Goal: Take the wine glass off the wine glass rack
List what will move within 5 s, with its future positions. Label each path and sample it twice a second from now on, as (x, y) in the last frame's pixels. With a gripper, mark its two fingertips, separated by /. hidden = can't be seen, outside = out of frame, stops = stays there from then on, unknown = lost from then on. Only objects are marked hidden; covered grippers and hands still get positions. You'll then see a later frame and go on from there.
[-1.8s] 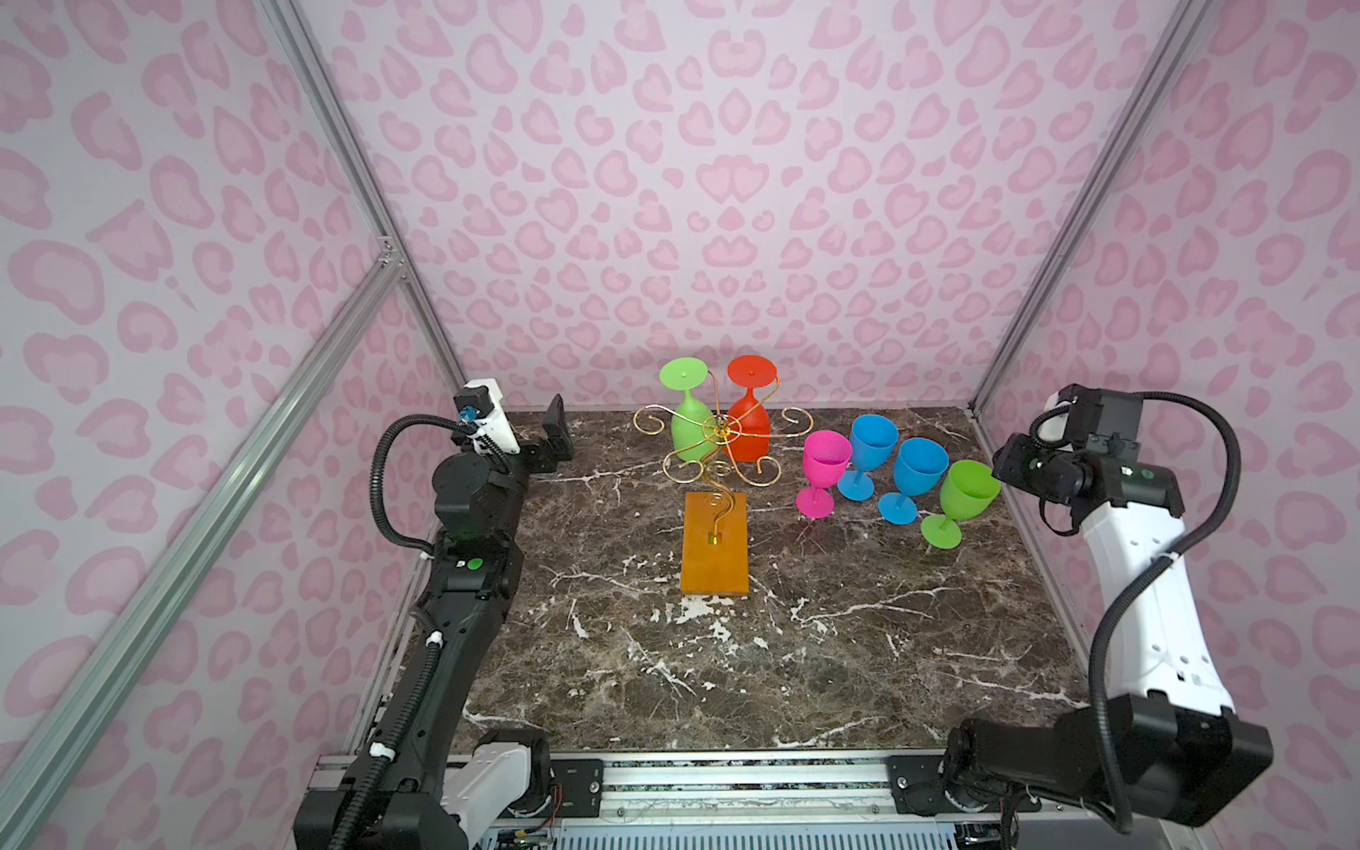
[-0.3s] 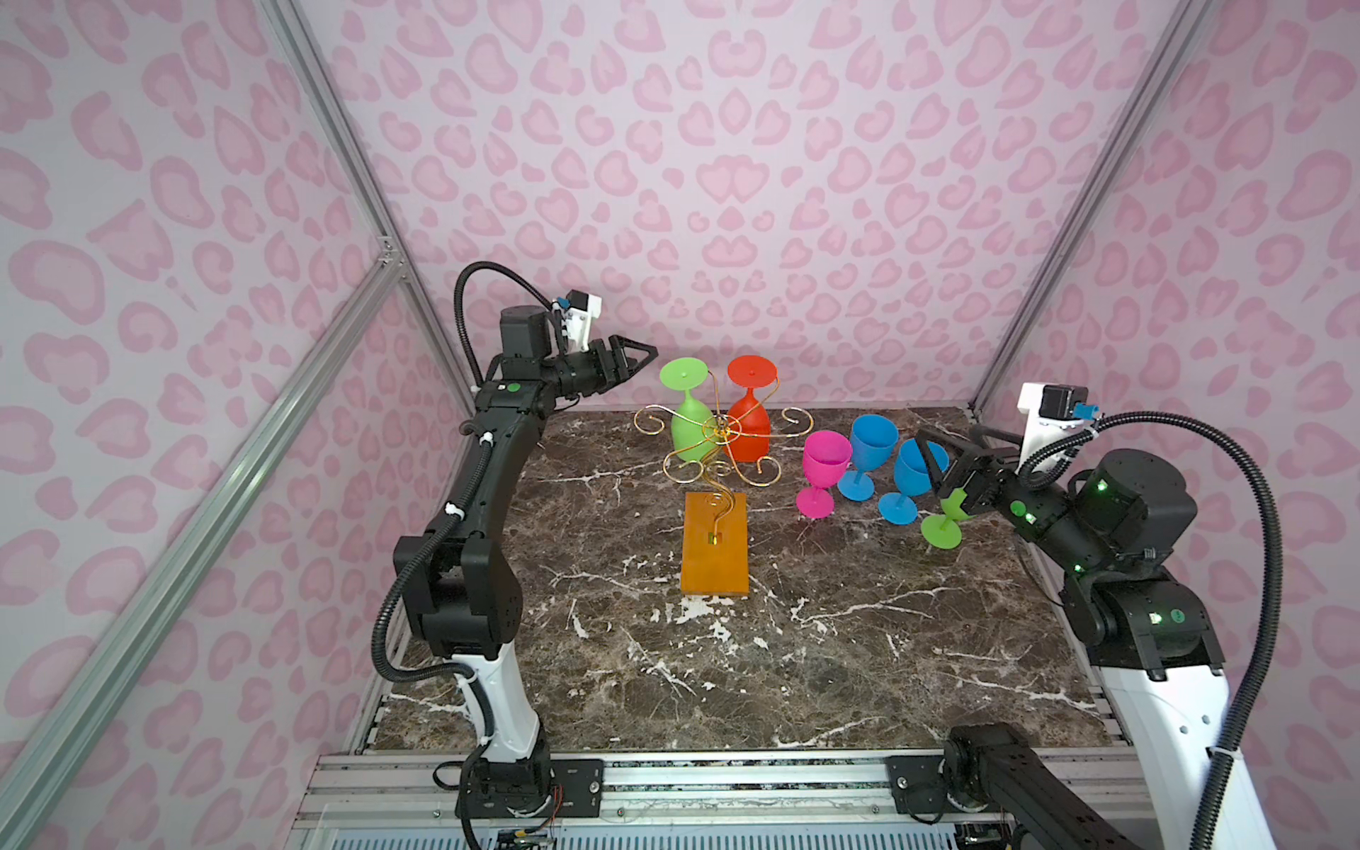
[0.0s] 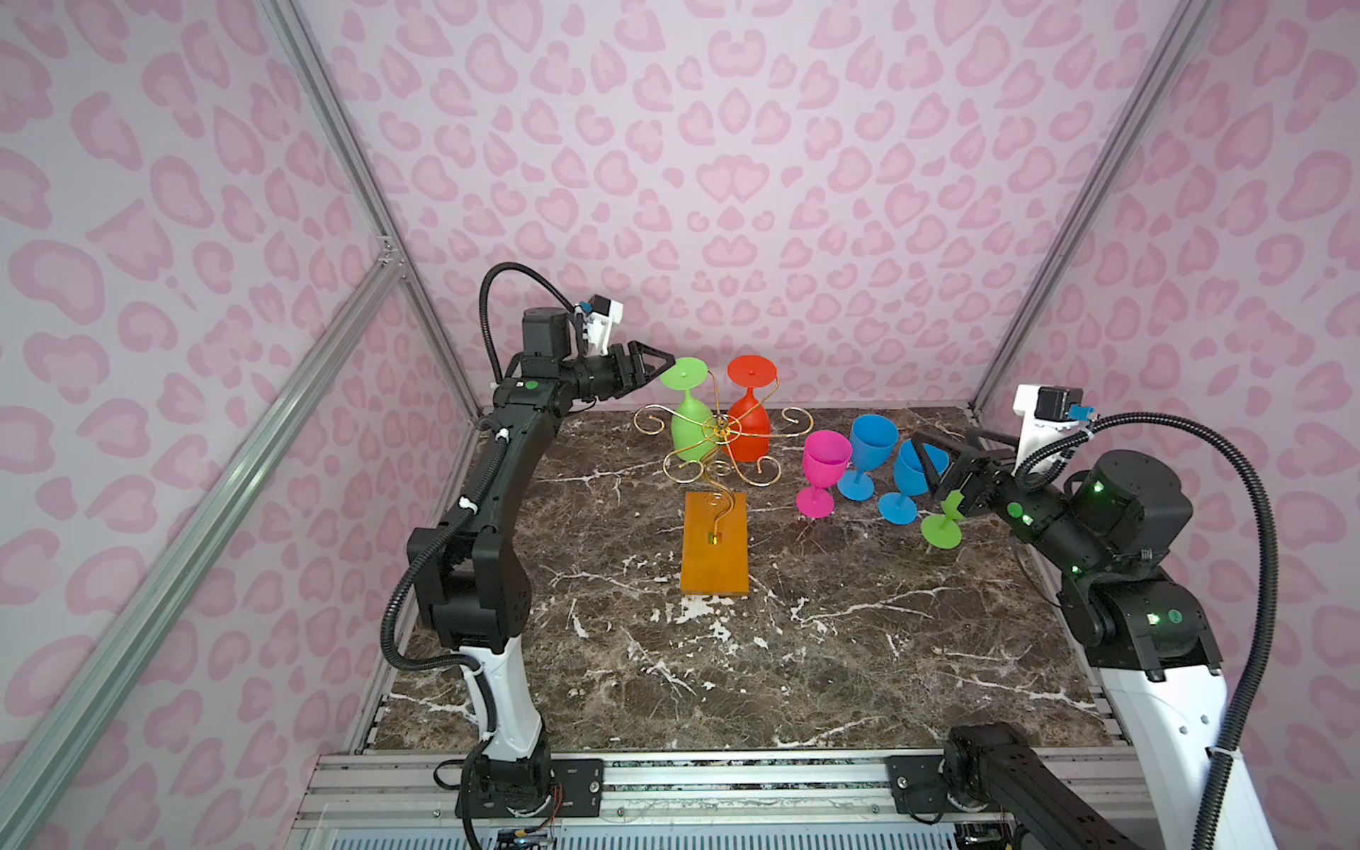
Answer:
green wine glass: (691, 412) (691, 412) (693, 412) (687, 403) (682, 393) (679, 388) (677, 386) (676, 385) (682, 381) stops
robot's left gripper: (656, 369)/(674, 359) (666, 375)/(680, 368) (671, 382)/(682, 376) (675, 378)/(681, 374) (676, 375)/(679, 373) (677, 372)/(678, 371) (673, 367)/(674, 366) (673, 362)/(673, 361) (679, 360)/(680, 359) (682, 356)/(683, 355) (689, 355)/(690, 353)

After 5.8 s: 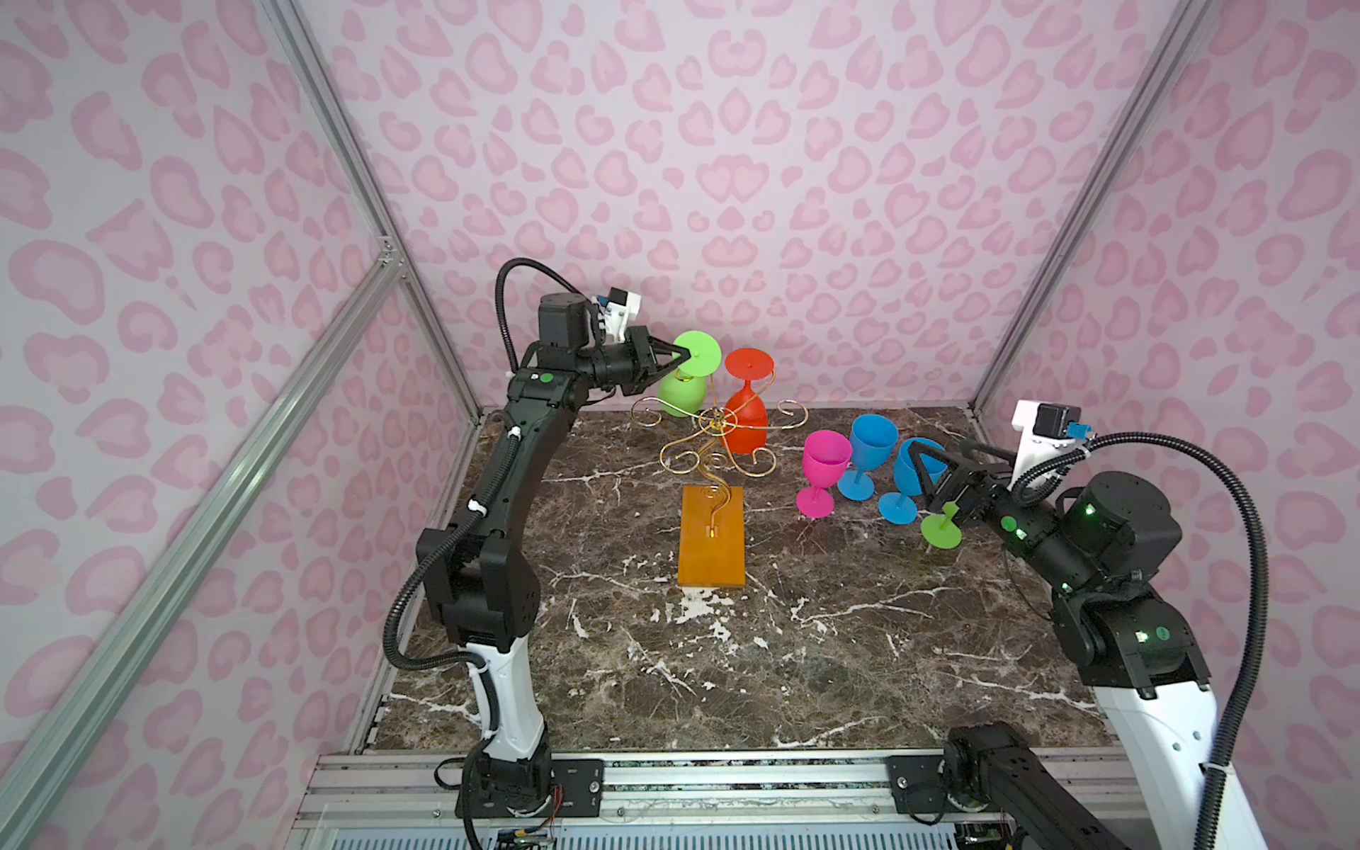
robot's left gripper: (689, 355)/(690, 353) (698, 356)/(699, 355) (698, 363)/(699, 362) (695, 365)/(696, 364) (689, 364)/(690, 363) (690, 366)/(691, 365) (685, 365)/(686, 364) (683, 369)/(684, 367) (676, 372)/(677, 371) (666, 371)/(667, 370) (663, 360)/(664, 359)

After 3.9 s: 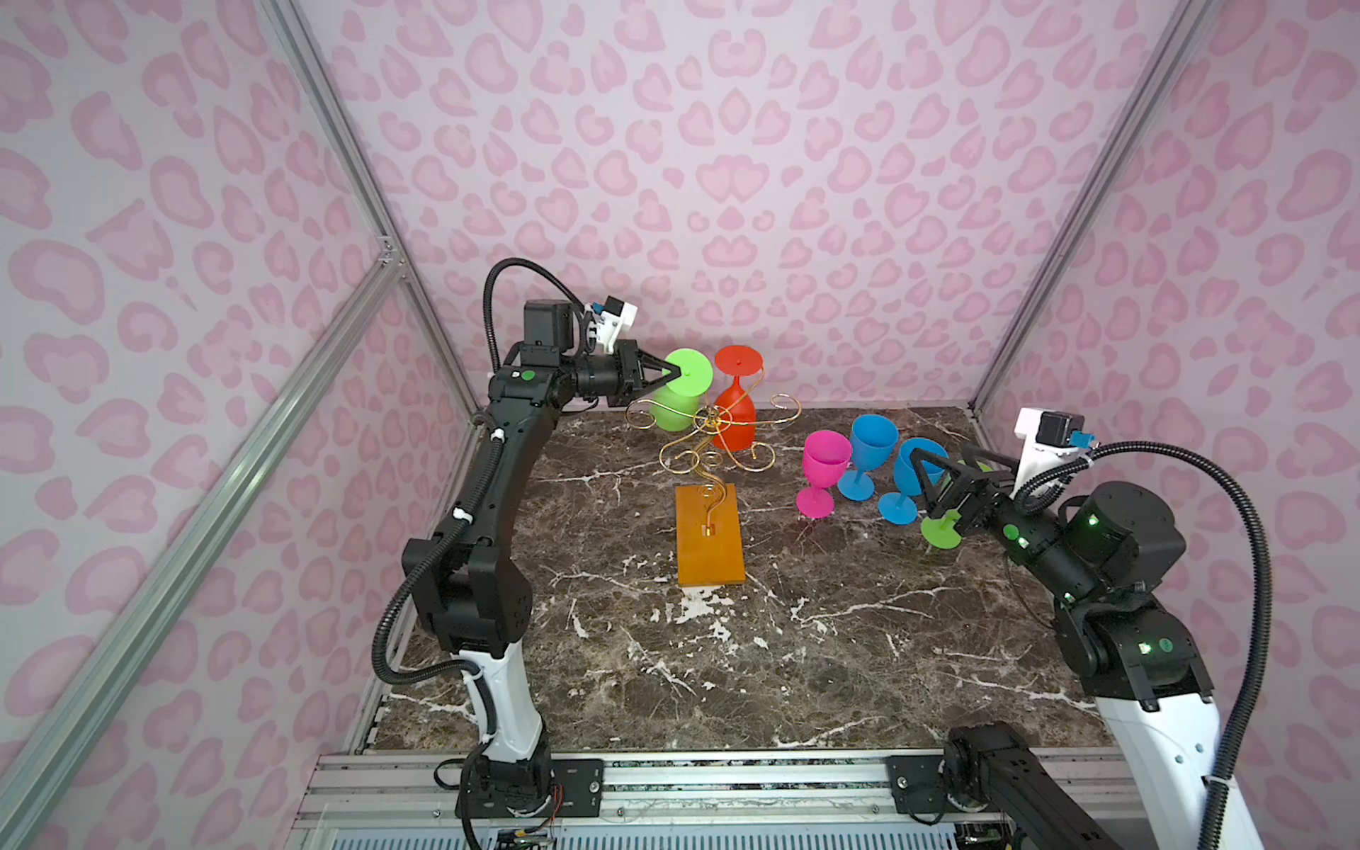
green wine glass: (680, 391) (672, 388) (665, 385) (651, 379) (613, 364) (570, 293) (648, 284) (695, 291) (703, 304) stops
robot's left gripper: (678, 372)/(679, 370) (667, 372)/(668, 371) (663, 361)/(664, 360) (659, 363)/(660, 361) (621, 347)/(622, 345) (559, 277)/(560, 275) (606, 253)/(606, 252) (666, 280)/(666, 279) (674, 292)/(674, 291) stops
robot's right gripper: (914, 451)/(961, 449) (916, 454)/(964, 451) (916, 458)/(965, 455) (919, 460)/(969, 456) (919, 462)/(969, 458) (890, 442)/(937, 435) (796, 424)/(847, 386) (737, 385)/(793, 330) (690, 351)/(747, 294) (679, 341)/(737, 289) (681, 333)/(736, 286)

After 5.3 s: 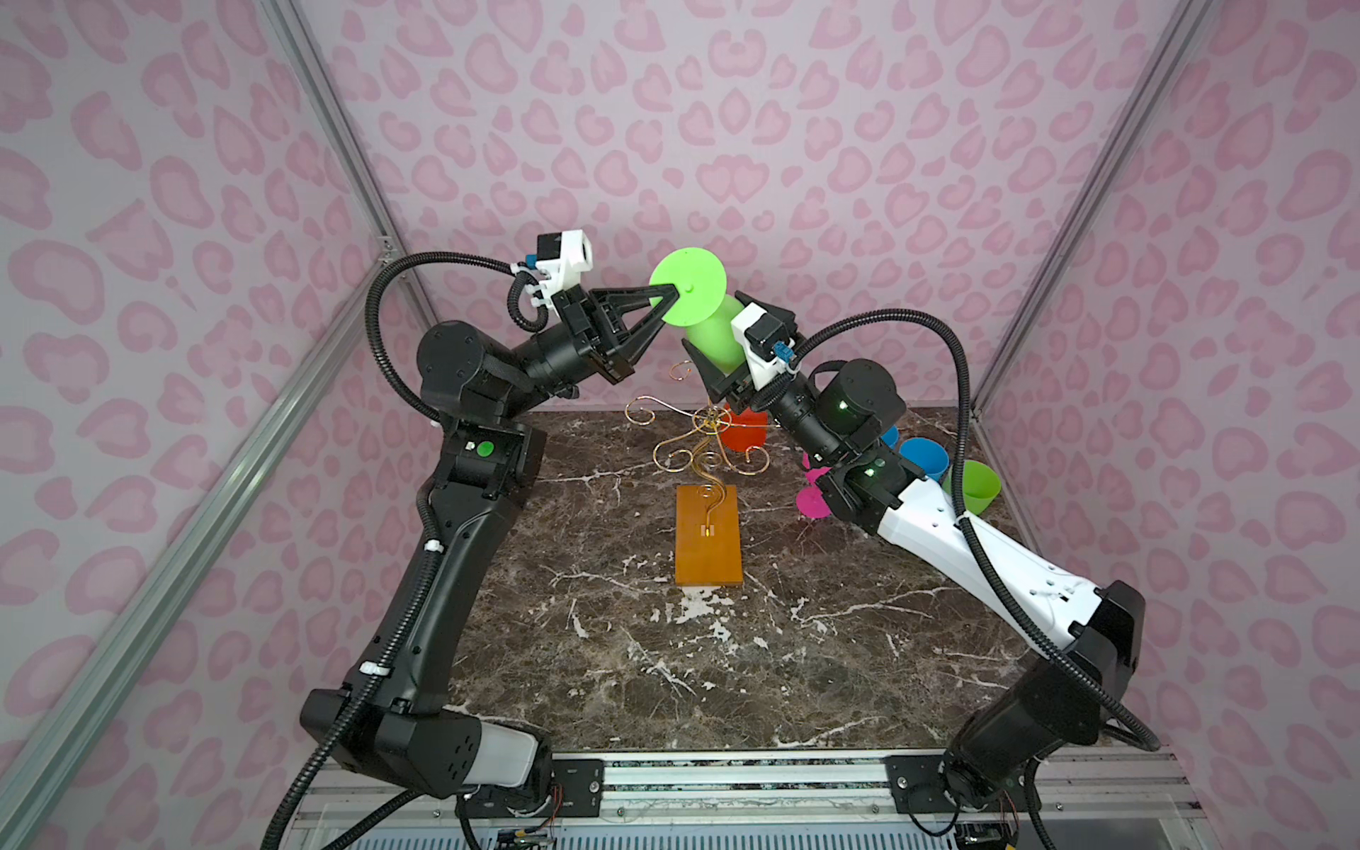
green wine glass: (708, 317) (773, 300) (782, 323) (759, 352) (741, 367) (729, 375) (729, 375) (731, 366) (726, 352) (725, 361) (727, 369)
robot's left gripper: (677, 296)/(676, 292) (681, 299)/(676, 282) (666, 302)/(686, 314) (672, 311)/(694, 339) (685, 320)/(703, 351) (689, 330)/(698, 345) (690, 336)/(692, 339) (671, 323)/(674, 325) (650, 314)/(653, 316) (650, 327)/(653, 329) (655, 335)/(657, 337)
robot's right gripper: (684, 340)/(734, 296) (741, 335)/(792, 300) (761, 367)/(806, 338) (747, 403)/(786, 374) (733, 414)/(769, 385) (719, 424)/(753, 396) (713, 428)/(752, 399) (738, 431)/(784, 394) (792, 435)/(829, 406) (776, 389)/(806, 368) (770, 372)/(781, 364)

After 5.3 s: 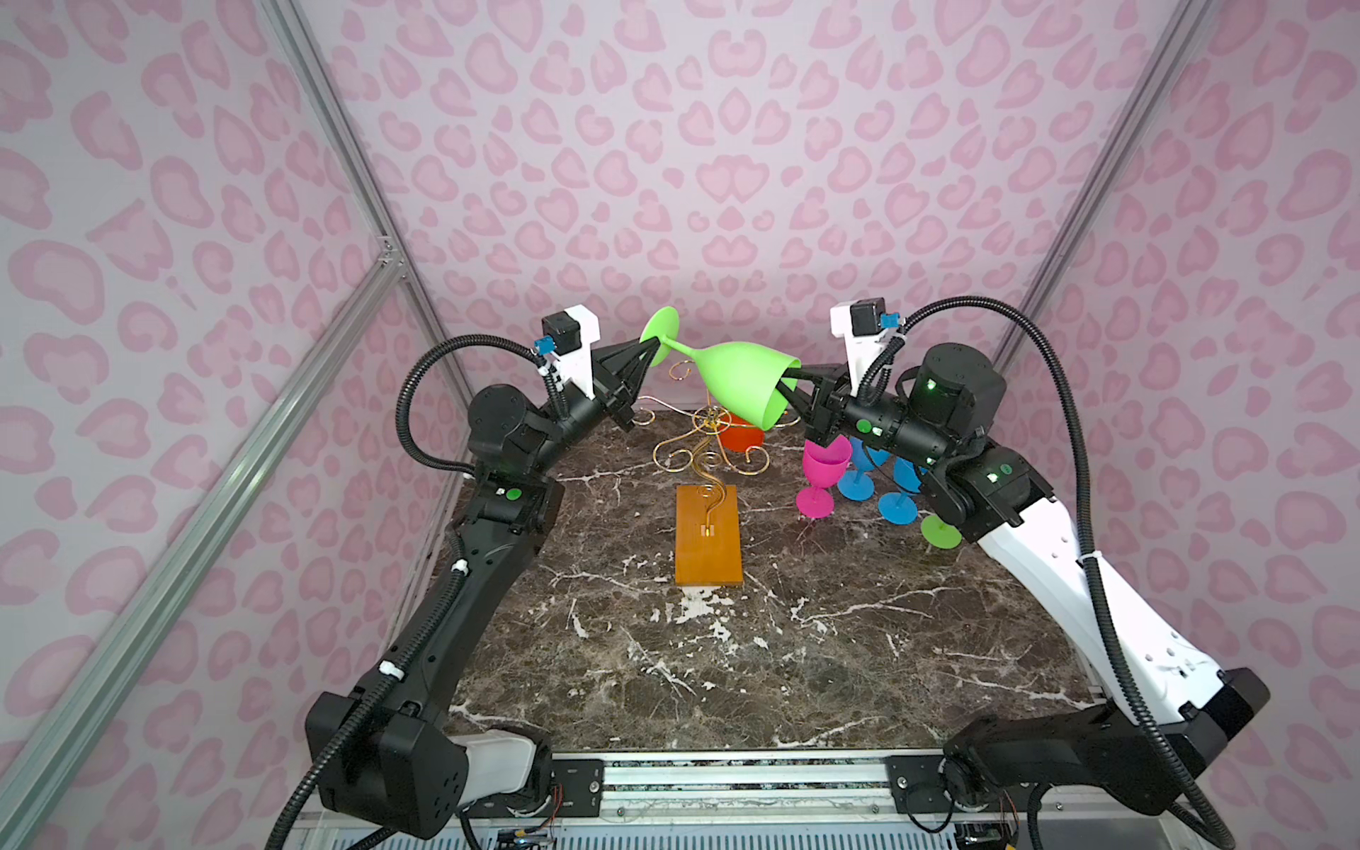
green wine glass: (727, 372) (767, 372) (890, 412) (876, 479) (862, 536) (852, 525) (849, 522) (843, 522) (832, 518) stops
robot's left gripper: (655, 339)/(657, 340) (638, 336)/(658, 351) (558, 351)/(595, 356) (517, 397)/(566, 395) (510, 419)/(566, 418) (508, 420)/(571, 423) stops
robot's right gripper: (769, 374)/(771, 372) (812, 376)/(814, 375) (936, 423)/(938, 423) (960, 515)/(963, 514) (890, 536)/(892, 536) (882, 522)/(884, 522) (876, 519)/(878, 519) (867, 515)/(869, 515) (853, 498)/(868, 495) (848, 446)/(874, 443) (804, 381)/(834, 384)

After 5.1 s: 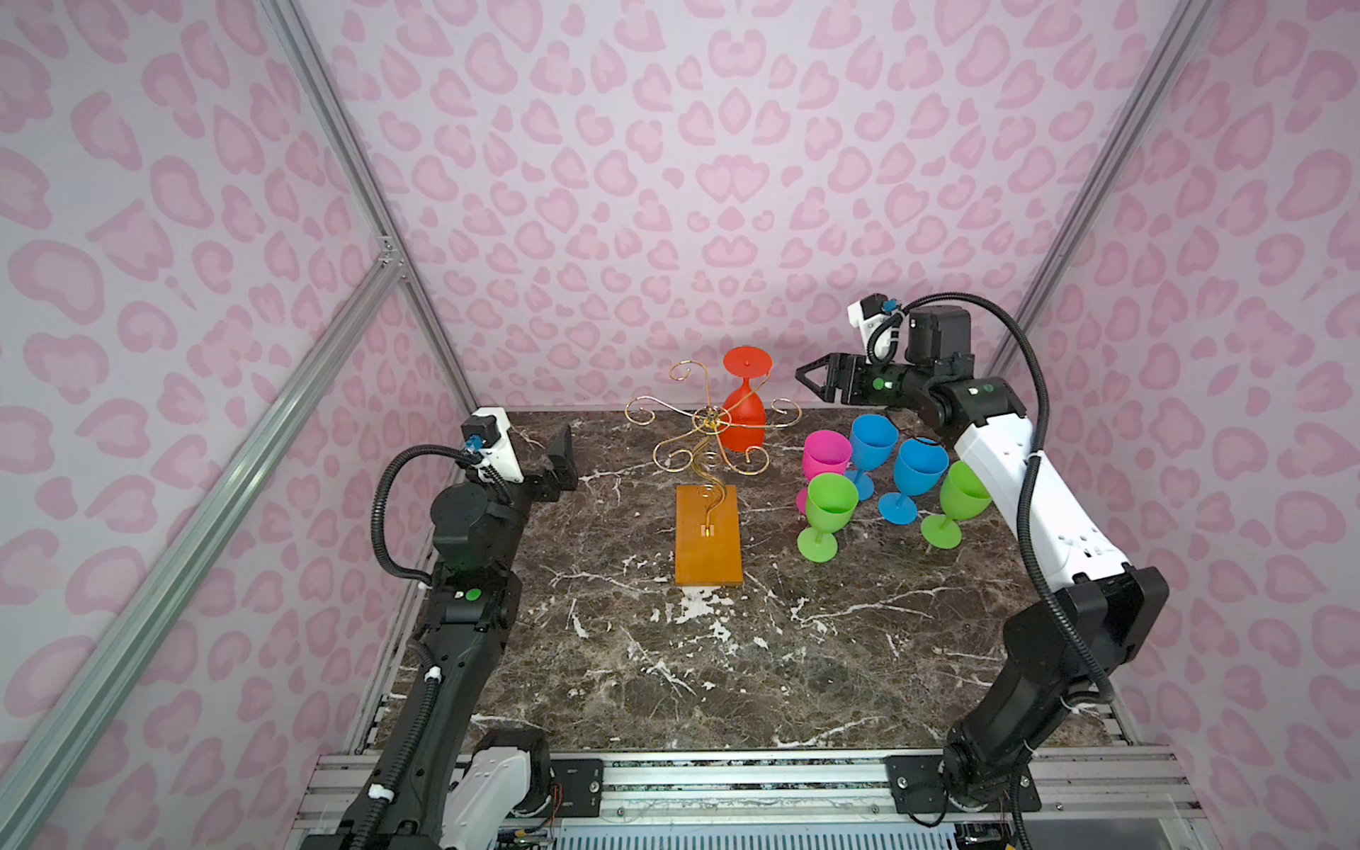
red wine glass: (744, 402) (744, 402) (744, 402) (746, 398) (748, 392) (752, 385) (757, 377) (759, 372) (760, 375) (755, 380) (750, 385)
robot's right gripper: (797, 374)/(827, 377) (763, 358)/(792, 359) (749, 359)/(771, 360) (752, 360)/(765, 361) (755, 355)/(762, 356) (755, 350)/(757, 350) (753, 349)/(754, 349) (759, 341)/(760, 342) (764, 344)/(764, 345) (757, 348)/(758, 349) (752, 357)/(753, 357)

